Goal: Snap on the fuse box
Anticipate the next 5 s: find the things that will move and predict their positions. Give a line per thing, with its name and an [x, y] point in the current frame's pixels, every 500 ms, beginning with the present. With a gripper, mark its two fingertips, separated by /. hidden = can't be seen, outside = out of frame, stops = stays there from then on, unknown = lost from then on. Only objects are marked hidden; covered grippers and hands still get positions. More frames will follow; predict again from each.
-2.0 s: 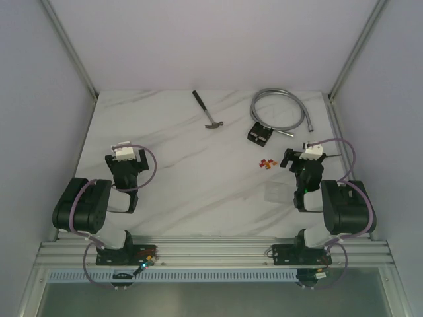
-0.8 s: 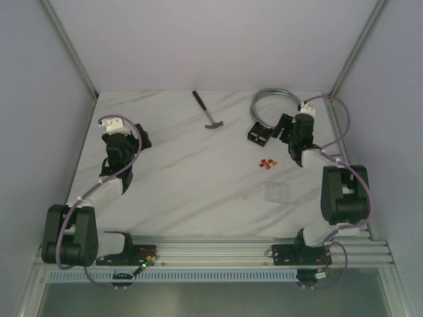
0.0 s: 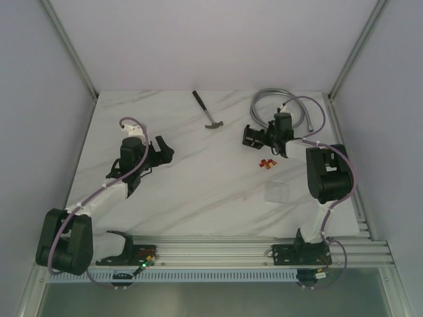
black fuse box: [254, 137] [222, 161] [206, 174] [207, 176] [206, 178] [208, 181] [211, 184] stops
robot's left gripper: [154, 154]/[173, 151] [161, 161]/[179, 158] [167, 172]/[185, 169] [186, 167]/[203, 167] [192, 173]/[208, 173] [193, 179]/[208, 179] [198, 180]/[213, 181] [208, 189]/[224, 189] [203, 178]/[219, 178] [193, 179]/[211, 178] [193, 178]/[211, 178]
robot's right gripper: [263, 138]/[264, 139] [226, 159]/[227, 159] [213, 167]/[218, 162] [230, 179]/[236, 177] [216, 170]/[222, 168] [215, 164]/[223, 162] [250, 159]/[264, 159] [262, 162]/[276, 164] [265, 165]/[275, 168] [265, 163]/[273, 165] [259, 165]/[264, 165]

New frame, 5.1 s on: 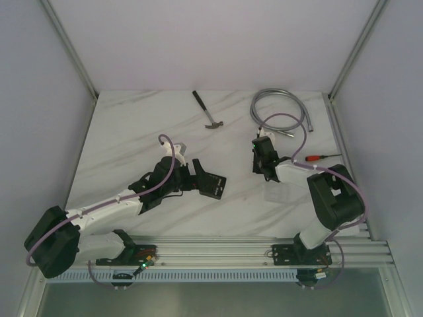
small orange blade fuse: hidden hidden hidden [260, 174] [260, 174] [260, 174] [259, 173] [256, 170] [236, 159] [224, 157] [219, 159]
robot's left gripper: [193, 178]/[211, 178] [192, 179]/[211, 178] [192, 179]/[210, 179] [192, 181]/[210, 180] [191, 180]/[210, 180] [191, 180]/[210, 180] [192, 181]/[210, 180] [194, 182]/[212, 181] [210, 171]/[221, 171] [216, 163]/[224, 165] [216, 161]/[220, 161]
robot's right gripper: [256, 166]/[261, 166] [253, 172]/[260, 171] [257, 174]/[267, 174] [257, 168]/[266, 168] [257, 171]/[265, 171] [257, 172]/[264, 172] [258, 172]/[263, 172] [254, 167]/[259, 167] [233, 152]/[238, 153] [222, 154]/[226, 154] [218, 157]/[222, 158]

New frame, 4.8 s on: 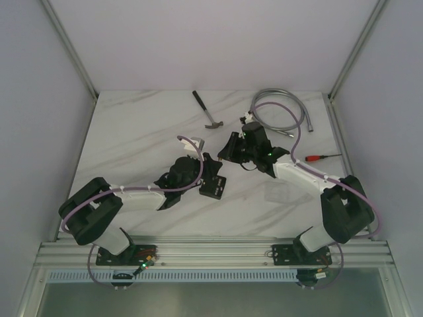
small orange blade fuse: [219, 159] hidden hidden [215, 157] [217, 167] [220, 173] [222, 174] [222, 172] [223, 170] [230, 165] [233, 166]
robot's left gripper: [217, 162]/[222, 163] [217, 160]/[219, 161] [218, 161]/[218, 161] [217, 158]/[217, 158] [217, 168]/[217, 168] [219, 172]/[219, 172] [221, 176]/[221, 176] [222, 177]/[222, 177] [219, 169]/[220, 173] [196, 165]/[204, 169] [200, 171]/[207, 173]
robot's right gripper: [219, 155]/[223, 156] [218, 157]/[221, 158] [217, 157]/[220, 158] [222, 149]/[229, 148] [224, 166]/[227, 160] [223, 175]/[224, 168] [222, 177]/[222, 173] [222, 177]/[222, 176] [222, 174]/[222, 173] [231, 167]/[232, 166] [234, 168]/[235, 167]

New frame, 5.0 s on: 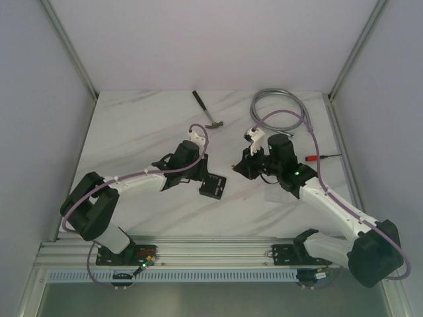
black fuse box: [213, 186] [213, 186] [211, 184] [206, 180] [205, 180] [205, 181] [205, 181] [205, 181] [205, 181] [205, 181] [208, 181]
robot's left gripper: [201, 171]/[207, 173] [204, 174]/[207, 174] [205, 174]/[206, 174] [193, 173]/[193, 173] [190, 175]/[192, 175] [183, 171]/[195, 164] [157, 176]/[175, 166] [161, 182]/[180, 174] stops
robot's right gripper: [234, 168]/[235, 167] [234, 168]/[235, 167] [235, 169]/[236, 168] [234, 169]/[235, 168] [230, 174]/[231, 173] [216, 173]/[217, 172] [206, 173]/[207, 173] [198, 176]/[199, 175] [199, 176]/[200, 176] [199, 177]/[200, 176] [203, 178]/[204, 178]

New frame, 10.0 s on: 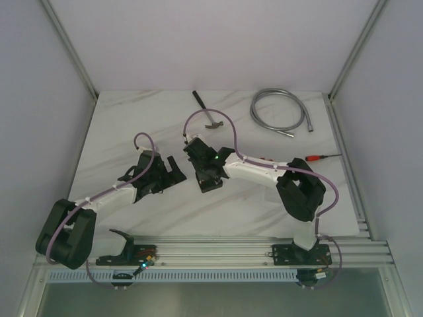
black fuse box: [209, 180] [209, 180] [209, 180] [209, 180] [209, 180] [209, 180] [209, 180] [213, 179] [217, 183] [222, 187] [224, 189]
robot's left gripper: [168, 185]/[185, 178] [173, 182]/[188, 174] [177, 179]/[190, 171] [182, 178]/[193, 172] [190, 180]/[197, 175] [192, 181]/[197, 178] [192, 181]/[198, 178] [197, 184]/[202, 182] [208, 190]/[212, 188] [206, 192]/[212, 189] [192, 189]/[202, 185]
robot's right gripper: [202, 174]/[204, 173] [199, 173]/[202, 172] [201, 174]/[202, 173] [202, 174]/[202, 173] [203, 174]/[203, 174] [204, 174]/[204, 174] [203, 175]/[204, 175] [207, 173]/[208, 173] [211, 176]/[211, 176] [215, 181]/[218, 180] [216, 186]/[222, 184]

